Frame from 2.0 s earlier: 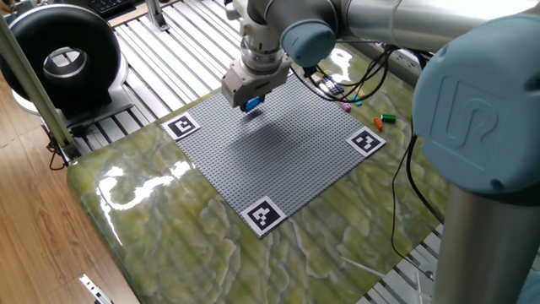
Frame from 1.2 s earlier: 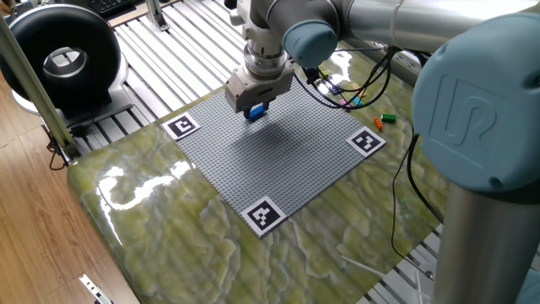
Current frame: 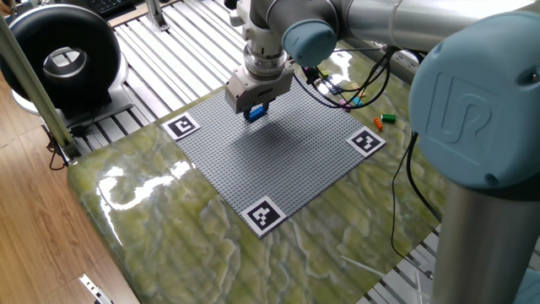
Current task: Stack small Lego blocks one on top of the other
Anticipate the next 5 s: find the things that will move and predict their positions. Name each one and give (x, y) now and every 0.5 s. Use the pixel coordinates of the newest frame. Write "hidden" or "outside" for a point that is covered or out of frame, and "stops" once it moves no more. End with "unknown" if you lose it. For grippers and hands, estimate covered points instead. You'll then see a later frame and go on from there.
gray Lego baseplate with markers: (273, 140) (273, 140) (273, 140) (273, 140) (273, 140) (273, 140) (273, 141) (274, 143) (279, 149) stops

